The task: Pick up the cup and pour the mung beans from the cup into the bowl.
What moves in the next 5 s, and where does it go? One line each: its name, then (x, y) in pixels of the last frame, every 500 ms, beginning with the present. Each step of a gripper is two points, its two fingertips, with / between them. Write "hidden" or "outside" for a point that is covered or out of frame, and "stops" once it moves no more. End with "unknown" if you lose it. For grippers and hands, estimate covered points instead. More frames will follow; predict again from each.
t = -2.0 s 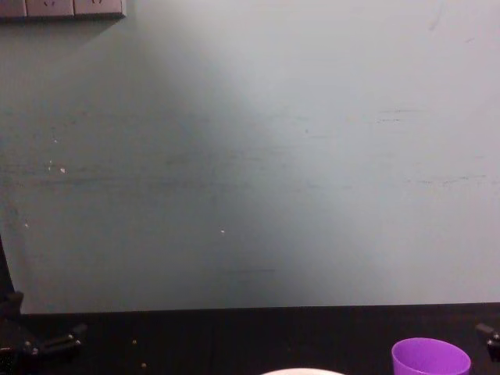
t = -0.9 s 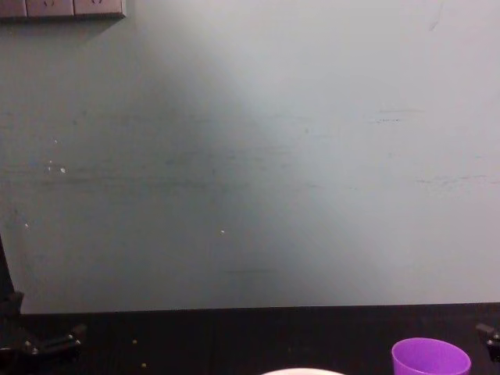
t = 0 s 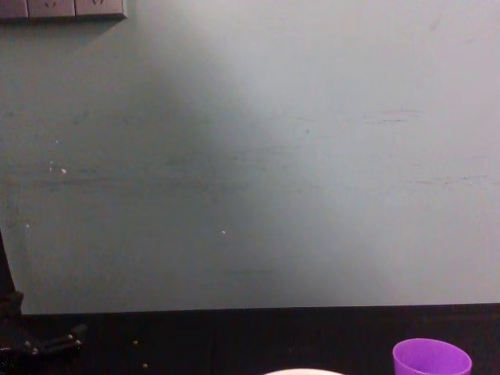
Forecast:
purple cup: (431, 367) (431, 367) (431, 367) (430, 367) (447, 332) (463, 297) (479, 261) (489, 216) (488, 219) stops
right gripper: outside (489, 359)/(498, 330) (438, 367)/(474, 341) (387, 373)/(448, 352) (403, 330)/(461, 314) (419, 285)/(474, 275) (436, 241)/(487, 235) (457, 194)/(498, 192) (455, 197)/(498, 195) stops

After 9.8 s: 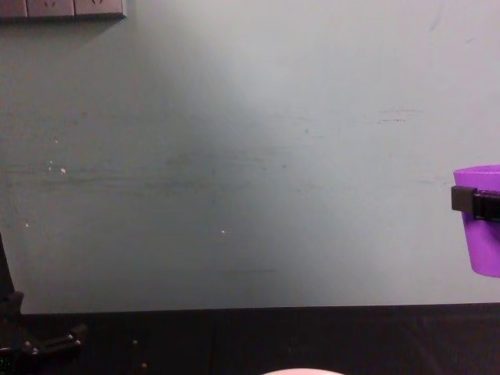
purple cup: (487, 221) (487, 221) (488, 227) (493, 259) (498, 291) (464, 324) (431, 335) (416, 337) (398, 332) (391, 334) (392, 337)
mung beans: hidden hidden hidden hidden hidden hidden (445, 345) (424, 348) (400, 346) (384, 356) (384, 364)
right gripper: (455, 198)/(498, 197) (455, 198)/(498, 197) (457, 207)/(498, 203) (466, 251)/(498, 231) (476, 295)/(498, 260) (430, 350)/(452, 277) (401, 371)/(403, 287) (391, 372)/(381, 293) (378, 367)/(360, 290) (370, 370)/(348, 298) (367, 373)/(345, 306)

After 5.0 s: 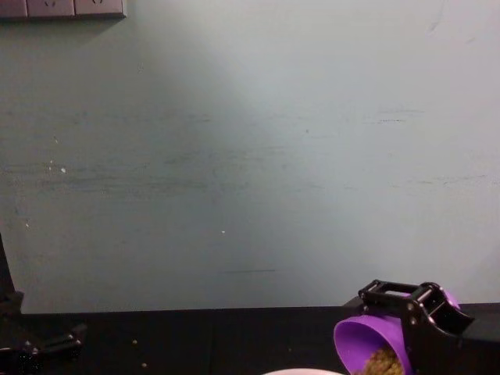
purple cup: (392, 337) (395, 339) (410, 323) (426, 307) (441, 291) (477, 324) (481, 345) (466, 357) (456, 366) (456, 370) (456, 371)
right gripper: (367, 373)/(345, 306) (369, 373)/(345, 316) (385, 358)/(368, 292) (402, 342)/(390, 269) (419, 325)/(412, 245) (446, 333)/(475, 285) (445, 346)/(493, 314) (425, 364)/(481, 337) (410, 373)/(472, 349) (405, 373)/(465, 346) (426, 345)/(479, 317)

